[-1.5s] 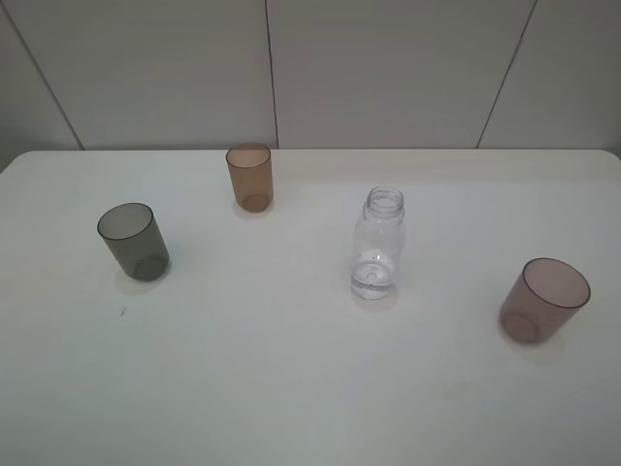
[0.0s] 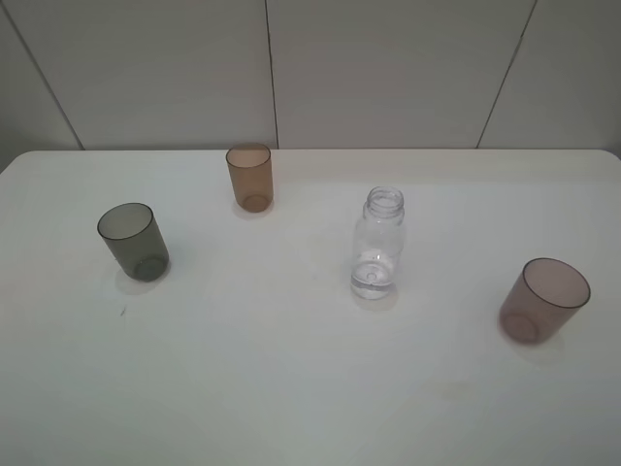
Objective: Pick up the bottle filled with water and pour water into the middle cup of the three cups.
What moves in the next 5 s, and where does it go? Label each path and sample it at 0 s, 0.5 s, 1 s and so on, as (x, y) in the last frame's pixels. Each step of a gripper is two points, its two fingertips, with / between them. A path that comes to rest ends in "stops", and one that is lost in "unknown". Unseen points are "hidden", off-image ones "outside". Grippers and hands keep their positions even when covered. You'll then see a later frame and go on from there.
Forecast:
black robot gripper: outside outside outside (494, 208)/(498, 186) (325, 253)/(326, 234) (297, 265)/(304, 249) (313, 258)/(348, 245) (328, 250)/(393, 240) (338, 245)/(420, 238) stops

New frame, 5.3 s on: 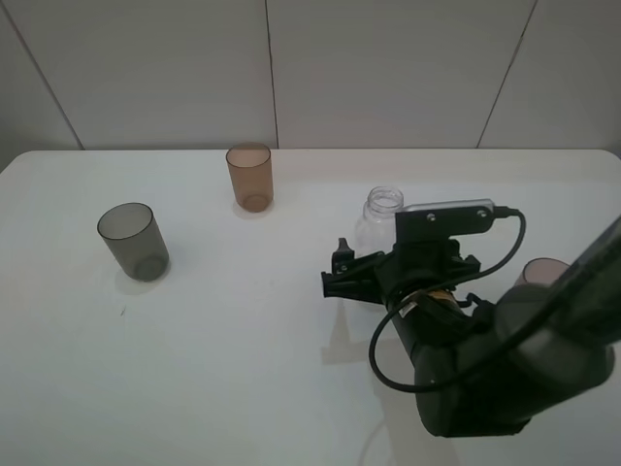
clear plastic bottle: (377, 244) (377, 244) (377, 243) (377, 243) (375, 240) (371, 226) (353, 206) (330, 174) (305, 137) (302, 138) (311, 134)
black robot gripper: (343, 241)/(423, 240) (340, 242)/(419, 239) (341, 241)/(415, 238) (343, 238)/(411, 237) (347, 232)/(400, 232) (343, 221)/(396, 217) (322, 208)/(375, 194) (299, 182)/(350, 161) (279, 146)/(323, 123) (281, 151)/(317, 121) (295, 151)/(322, 116)

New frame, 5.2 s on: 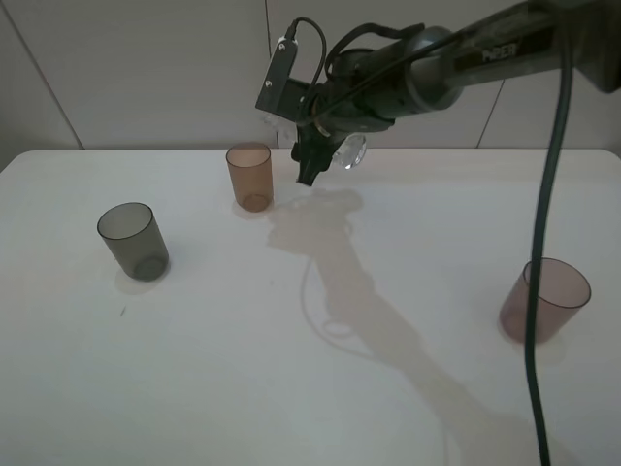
clear plastic bottle: (312, 135) (317, 140) (314, 131) (308, 124) (305, 119) (306, 120) (301, 118) (291, 106) (291, 108) (290, 109) (291, 113)
black robot gripper: (299, 154)/(320, 115) (307, 160)/(321, 119) (306, 154)/(315, 111) (305, 148)/(308, 104) (304, 143)/(305, 99) (306, 143)/(305, 100) (305, 140)/(296, 97) (296, 129)/(285, 85) (298, 130)/(283, 87) (300, 130)/(281, 89) (302, 133)/(281, 93)

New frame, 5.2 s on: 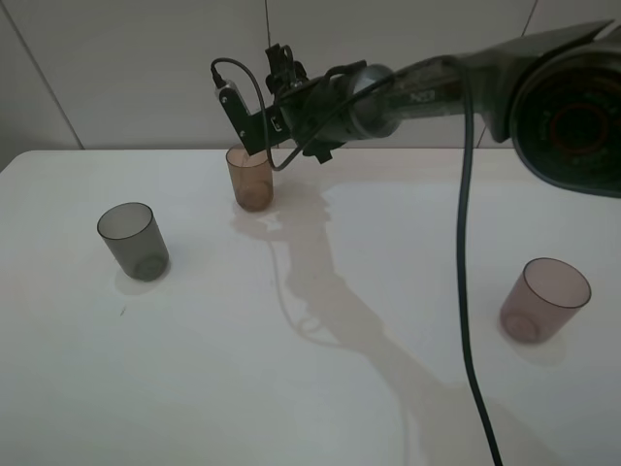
clear plastic bottle: (292, 115) (298, 112) (292, 110) (286, 109) (286, 110) (283, 106) (282, 75) (302, 97) (320, 145) (336, 190) (338, 201)
black robot gripper: (303, 135)/(281, 94) (309, 131)/(286, 91) (304, 130)/(280, 90) (298, 128)/(274, 88) (298, 129)/(273, 90) (295, 126)/(269, 87) (280, 106)/(275, 55) (277, 109)/(313, 79) (293, 153)/(337, 131) (309, 197)/(356, 180) (309, 202)/(361, 191)

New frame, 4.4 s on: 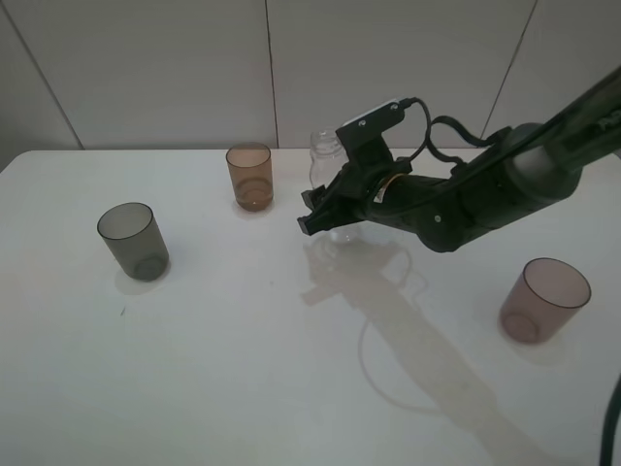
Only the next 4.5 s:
clear plastic bottle: (336, 188) (338, 200) (340, 209) stops
black robot gripper: (309, 196)/(355, 179) (309, 201)/(360, 190) (307, 187)/(362, 180) (307, 137)/(347, 128) (447, 139)/(453, 125) outside outside outside outside outside

